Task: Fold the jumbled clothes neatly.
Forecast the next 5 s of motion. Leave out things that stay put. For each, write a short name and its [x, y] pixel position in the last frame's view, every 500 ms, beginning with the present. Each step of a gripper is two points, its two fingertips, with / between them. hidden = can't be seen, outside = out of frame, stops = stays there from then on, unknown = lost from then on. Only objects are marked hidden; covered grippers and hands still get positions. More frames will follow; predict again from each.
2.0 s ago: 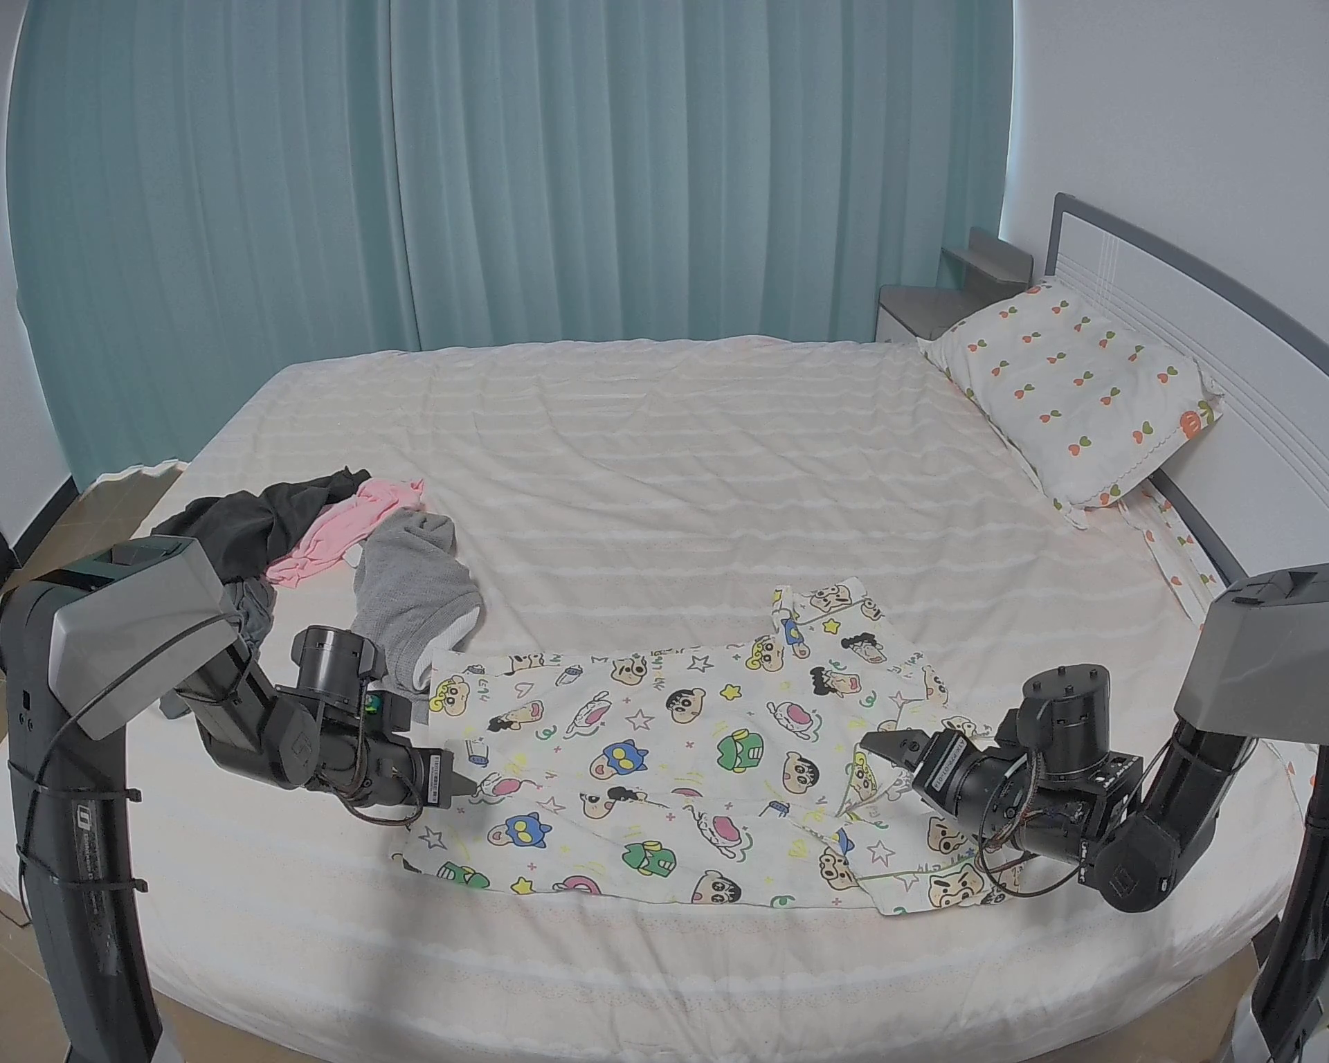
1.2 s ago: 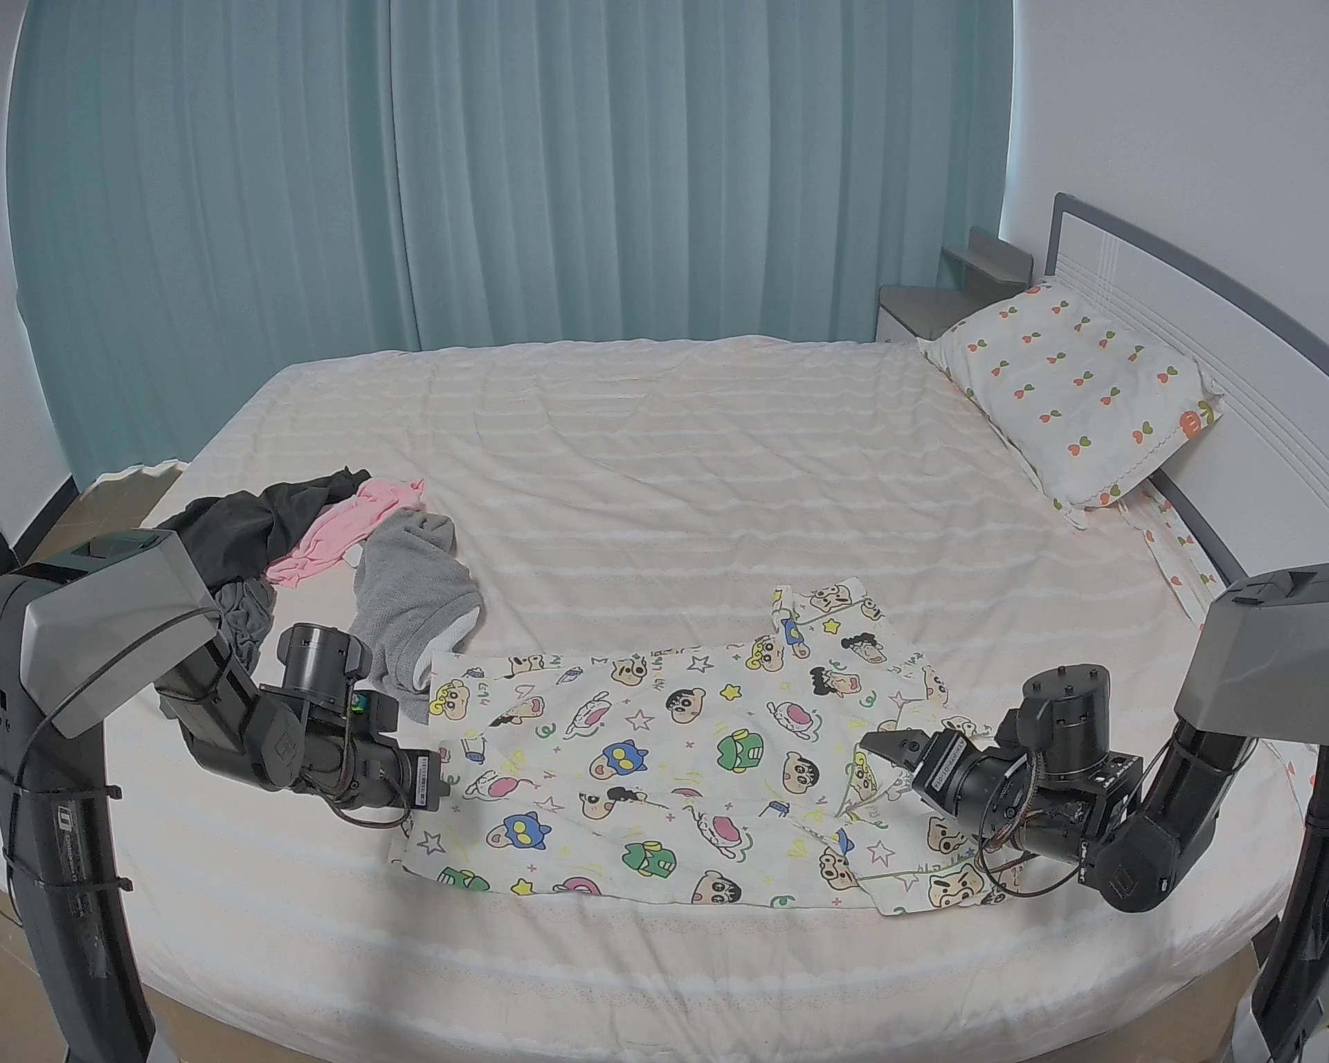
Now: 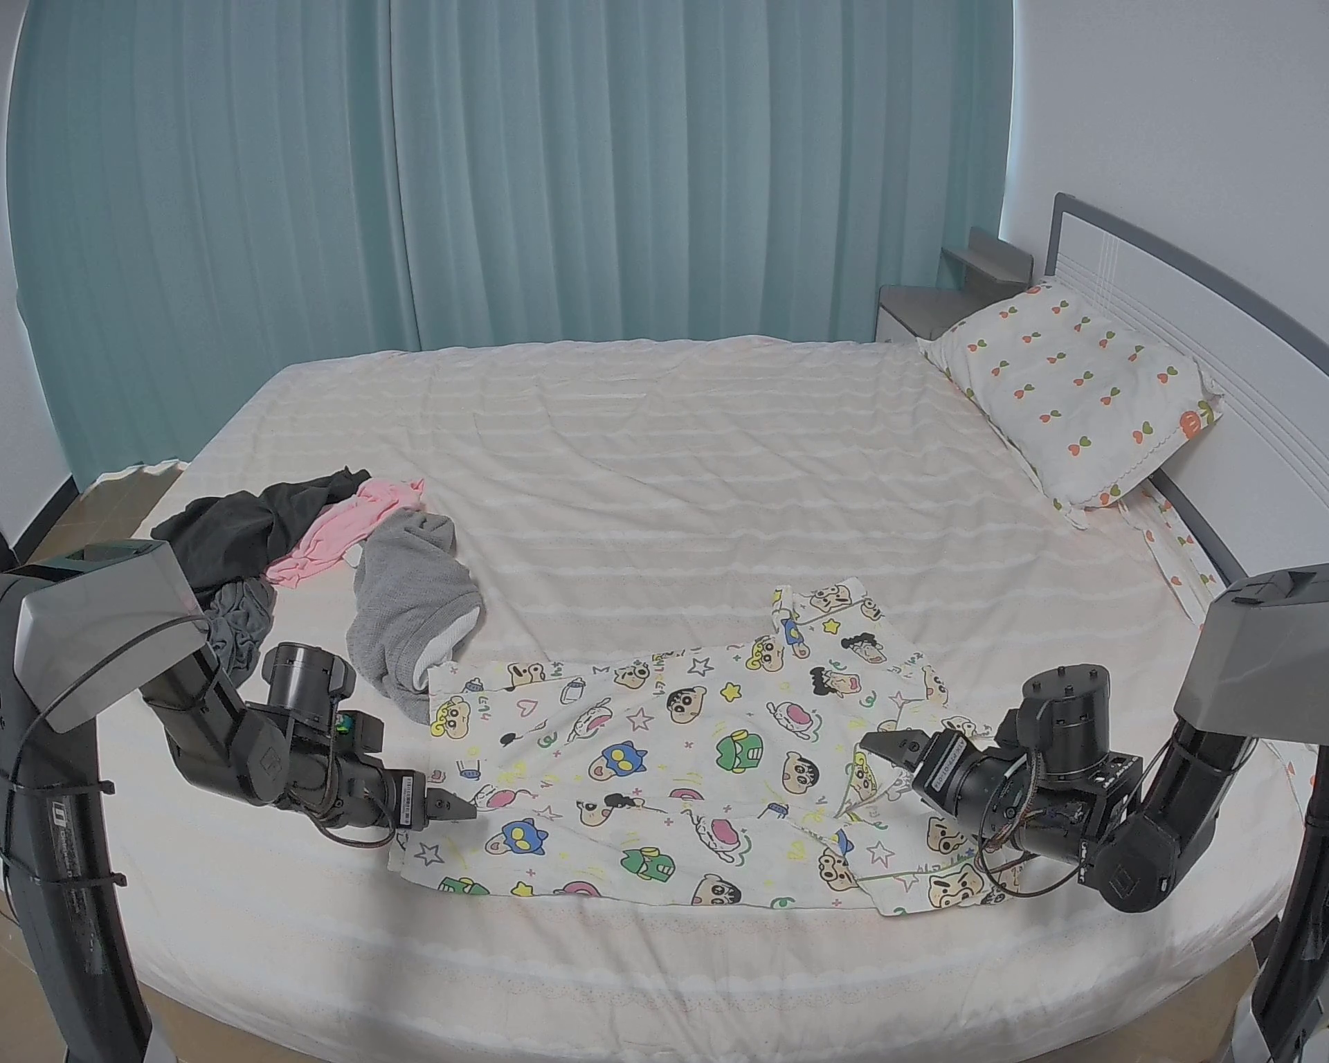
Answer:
white cartoon-print shirt: [721, 770] [721, 770] [721, 770] [721, 772] [721, 772] [718, 774] [718, 774] [720, 791] [721, 802] stops
robot's left gripper: [399, 810]/[474, 813] [408, 798]/[482, 802] [444, 817]/[448, 817] [422, 819]/[425, 819] [406, 840]/[410, 841] [389, 851]/[392, 852] [400, 838]/[404, 838] [455, 800]/[458, 799] [437, 747]/[441, 746] [425, 698]/[469, 681] [410, 722]/[483, 705]

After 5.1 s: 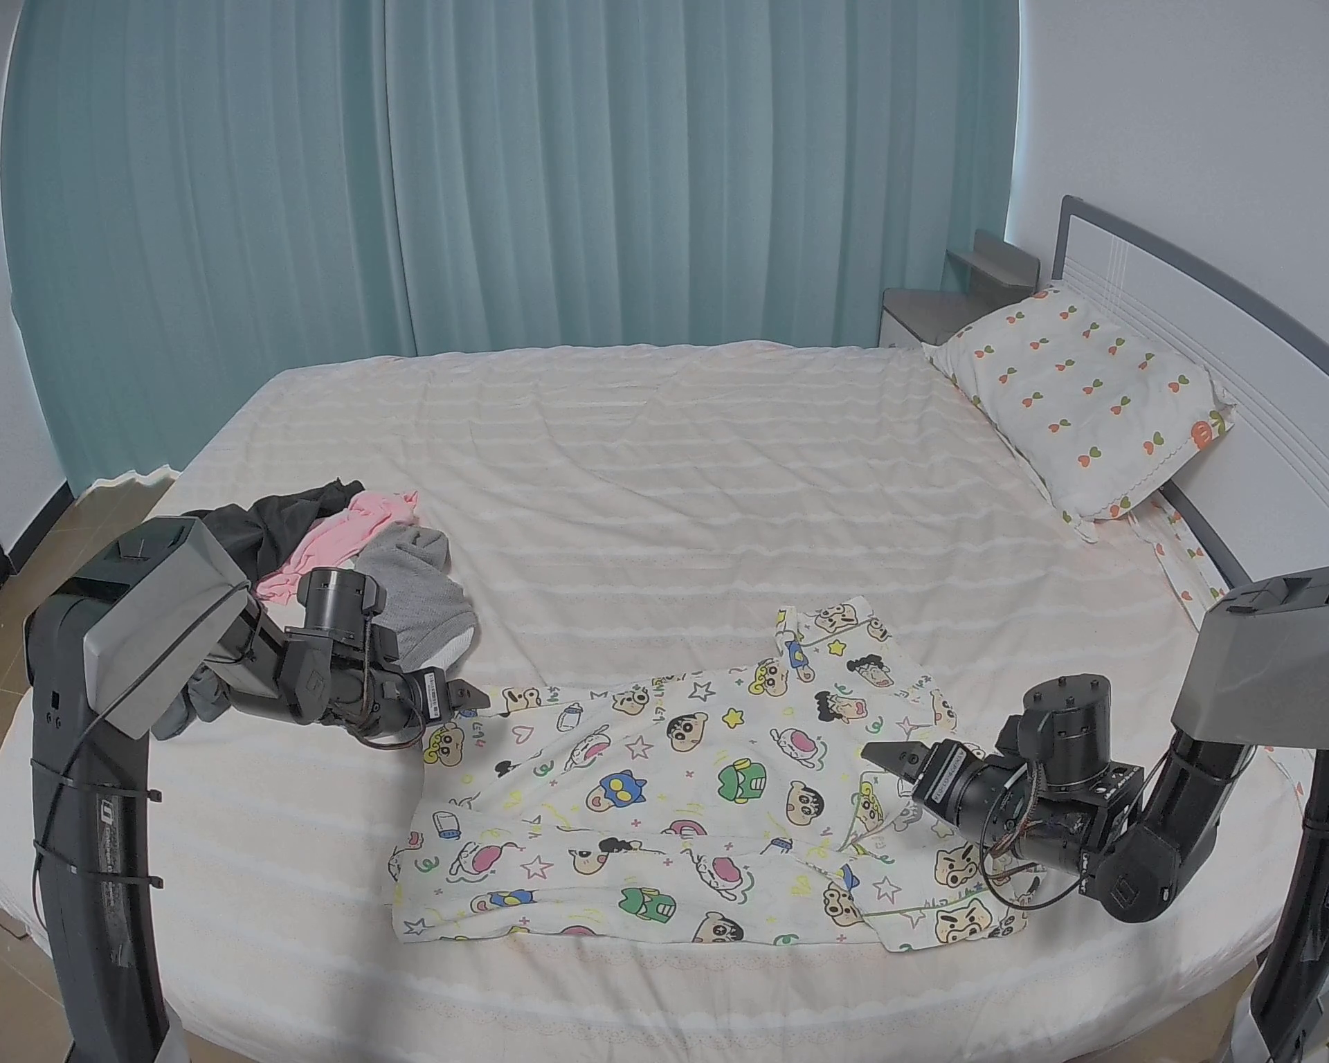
robot's left gripper: [414, 721]/[486, 704] [455, 718]/[482, 712] [456, 680]/[459, 679] [435, 648]/[438, 647] [434, 648]/[437, 646] [436, 657]/[440, 655] [450, 654]/[454, 652] [451, 653]/[454, 652] [435, 660]/[438, 658] [425, 645]/[428, 643] [422, 638]/[426, 637]
robot's right gripper: [869, 750]/[931, 798] [868, 755]/[930, 803] [868, 756]/[930, 803] [889, 721]/[952, 765] [900, 666]/[965, 698] [885, 637]/[949, 662] [874, 652]/[936, 675] [883, 663]/[887, 664] [903, 653]/[905, 654] [911, 637]/[914, 638] [930, 633]/[932, 635]

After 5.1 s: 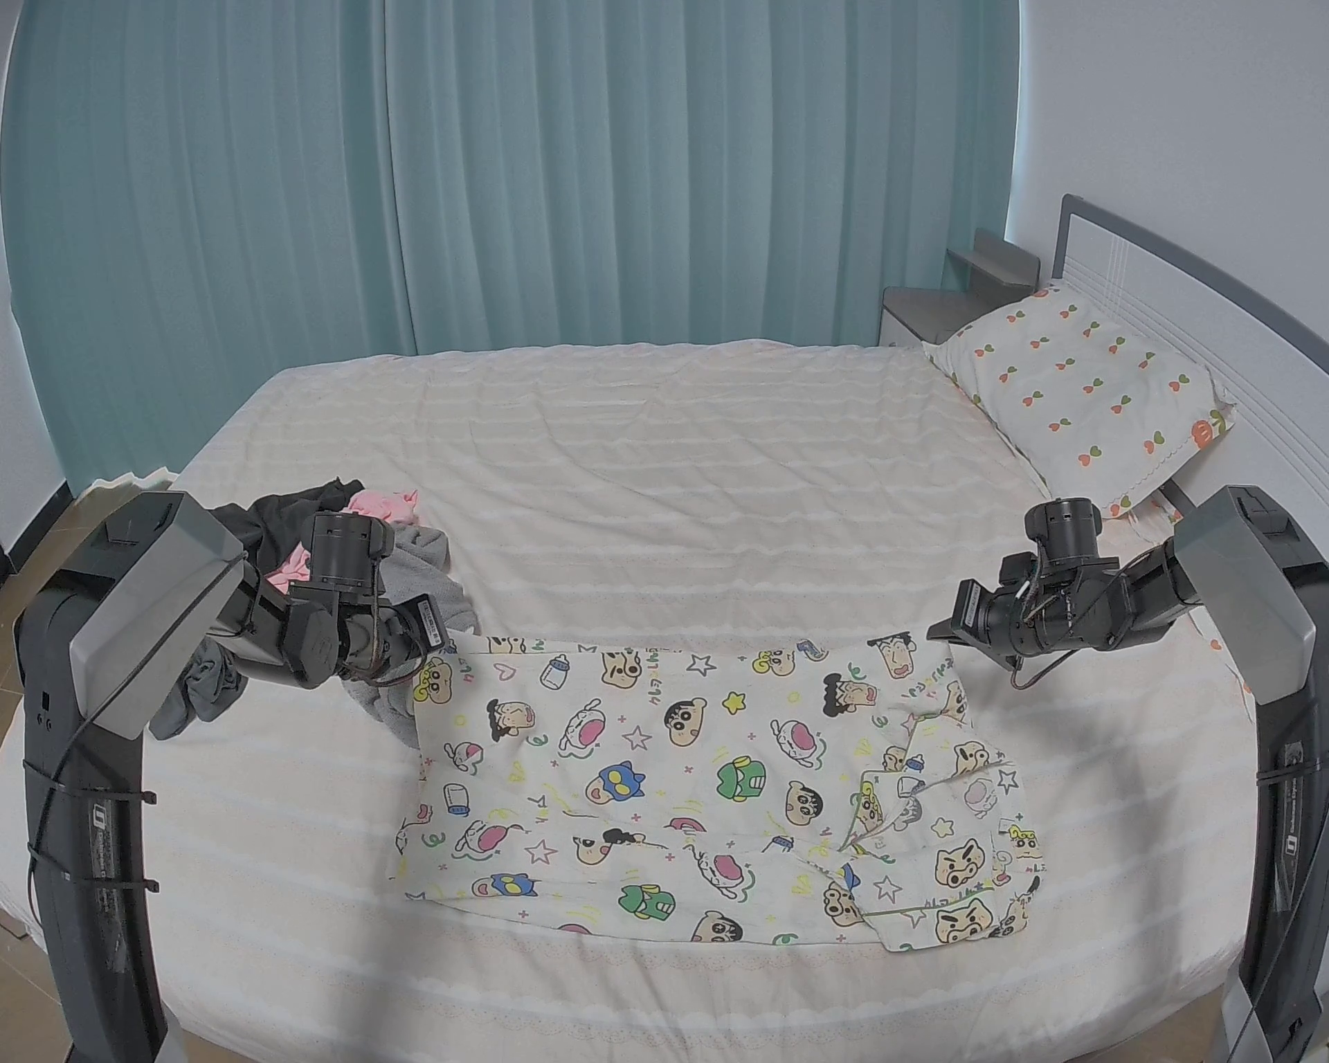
white cartoon-print shirt: [718, 787] [724, 802] [730, 817] [735, 833] [735, 839] stops
robot's left gripper: [421, 640]/[424, 639] [409, 673]/[413, 672] [403, 719]/[406, 719] [412, 784]/[416, 783] [407, 792]/[410, 792] [413, 816]/[418, 815] [373, 810]/[452, 789] [355, 805]/[422, 763] [384, 762]/[421, 697] [394, 799]/[430, 735] [394, 803]/[431, 740]
robot's right gripper: [933, 636]/[935, 638] [952, 682]/[954, 683] [965, 745]/[967, 745] [968, 804]/[970, 804] [981, 815]/[983, 815] [980, 831]/[985, 831] [972, 798]/[1028, 797] [938, 724]/[998, 747] [852, 714]/[922, 742] [825, 750]/[902, 772] [851, 757]/[927, 780]

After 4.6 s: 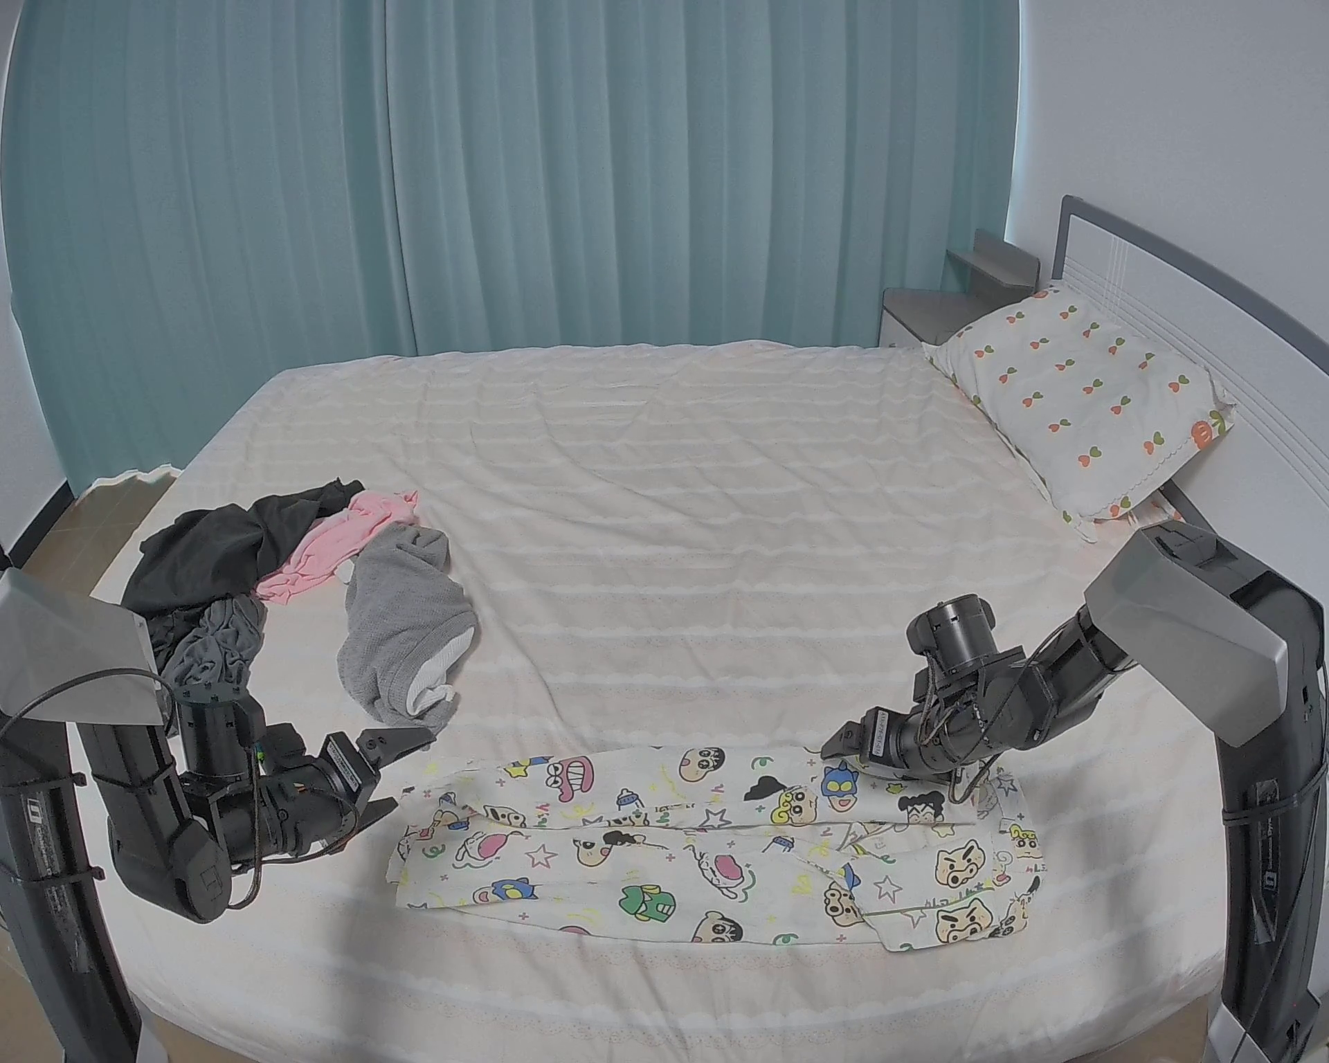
robot's left gripper: [394, 800]/[430, 737] [394, 803]/[432, 741] [396, 805]/[434, 743] [392, 808]/[431, 746] [404, 845]/[459, 778] [426, 810]/[493, 736] [445, 816]/[516, 750] [428, 821]/[495, 771] [450, 798]/[454, 795] [456, 733]/[460, 731] [472, 636]/[476, 634]
robot's right gripper: [834, 753]/[910, 774] [851, 739]/[927, 766] [870, 708]/[941, 742] [902, 692]/[969, 742] [932, 698]/[988, 760] [943, 709]/[991, 769] [943, 722]/[992, 781] [938, 727]/[988, 785] [934, 735]/[984, 792] stops

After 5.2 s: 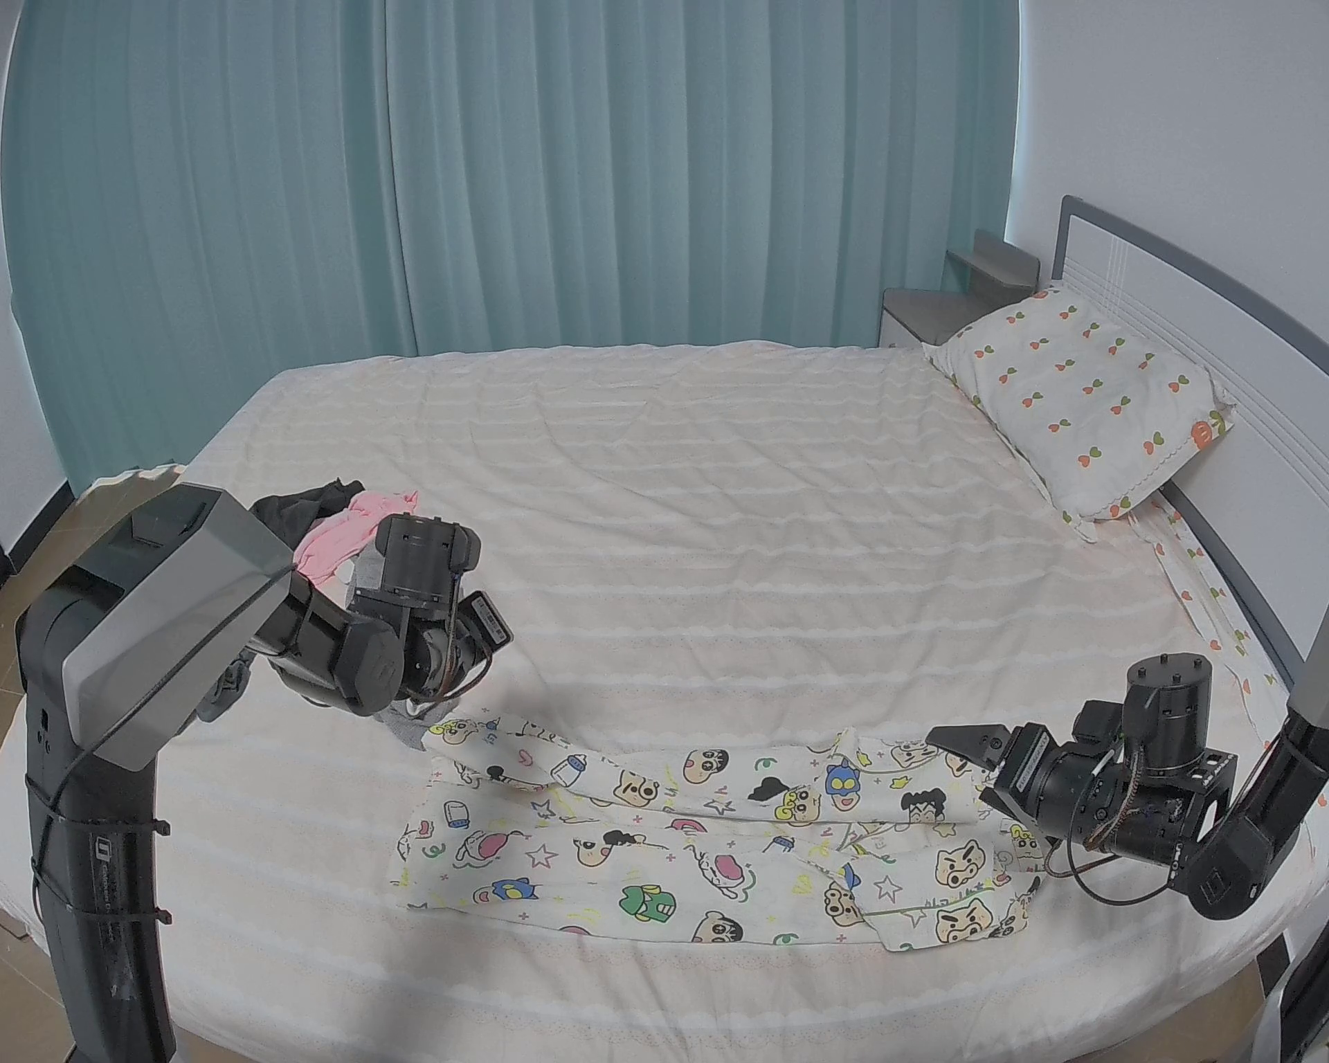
robot's left gripper: [472, 657]/[476, 654] [435, 704]/[494, 669] [430, 714]/[501, 689] [441, 728]/[503, 708] [459, 707]/[462, 705] [451, 700]/[454, 699] [439, 747]/[442, 746] [397, 779]/[458, 766] [384, 752]/[452, 727] [422, 752]/[487, 726] [433, 770]/[497, 742]
robot's right gripper: [933, 736]/[984, 793] [930, 739]/[981, 796] [924, 750]/[978, 804] [916, 756]/[971, 809] [915, 760]/[970, 812] [914, 762]/[970, 813] [915, 762]/[970, 814] [914, 763]/[970, 814] [914, 763]/[970, 814] [908, 769]/[965, 819] [906, 772]/[962, 820]

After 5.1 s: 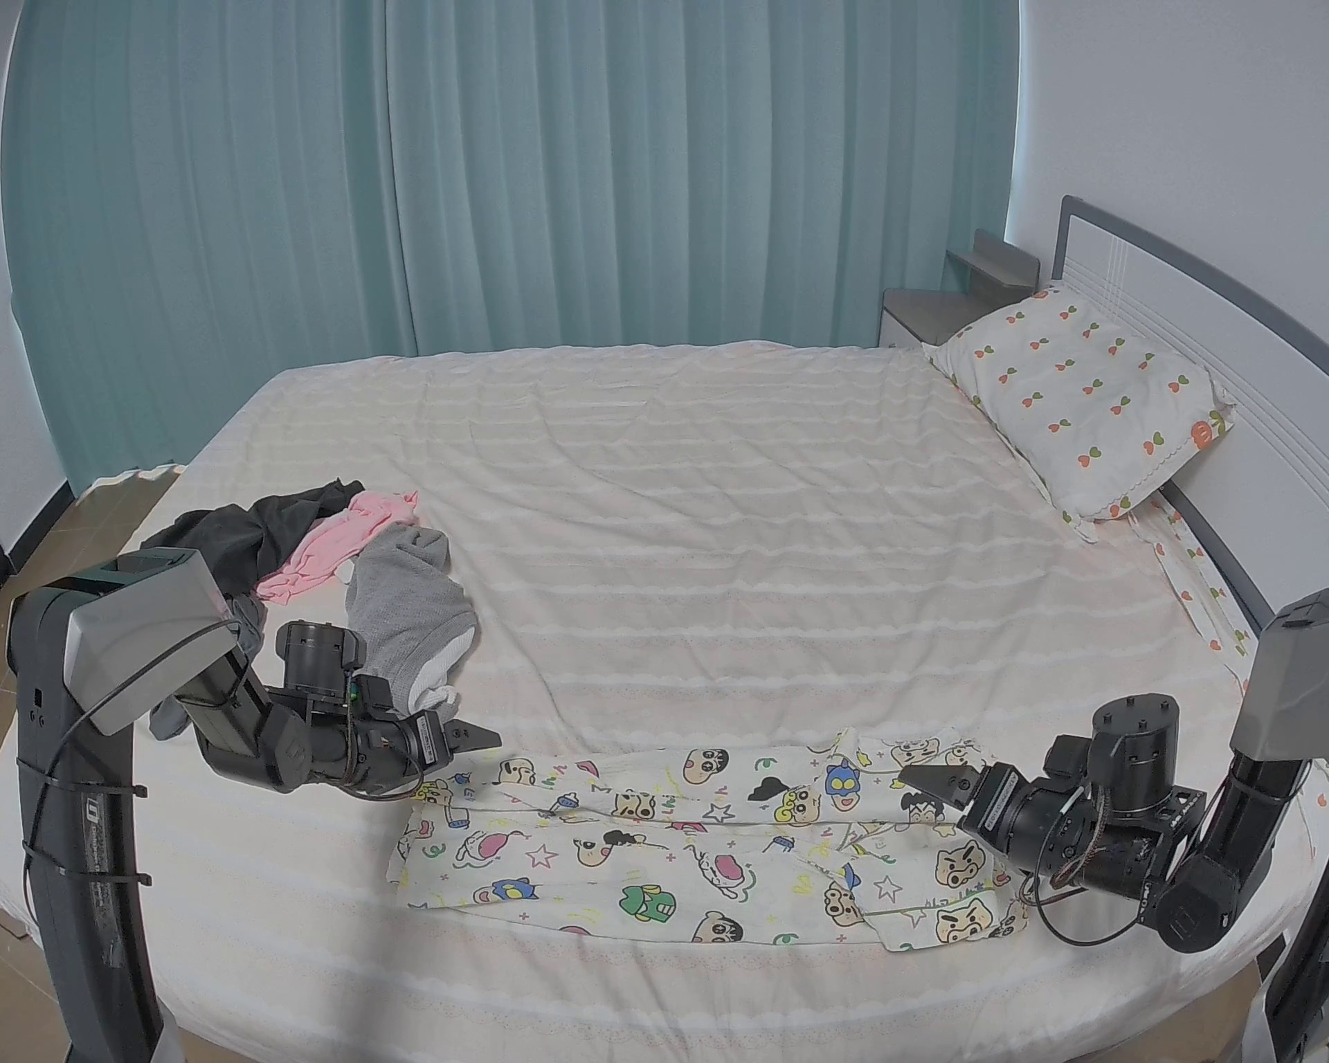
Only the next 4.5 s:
robot's left gripper: [433, 770]/[496, 742] [452, 745]/[455, 743] [440, 703]/[443, 702] [433, 693]/[435, 692] [414, 764]/[417, 764] [405, 793]/[408, 793] [379, 802]/[442, 784] [382, 790]/[450, 770] [408, 802]/[486, 803] [417, 814]/[498, 830]
robot's right gripper: [906, 774]/[961, 821] [904, 776]/[960, 824] [905, 776]/[961, 824] [906, 777]/[962, 824] [906, 777]/[962, 824] [902, 782]/[958, 829] [899, 793]/[956, 839] stops

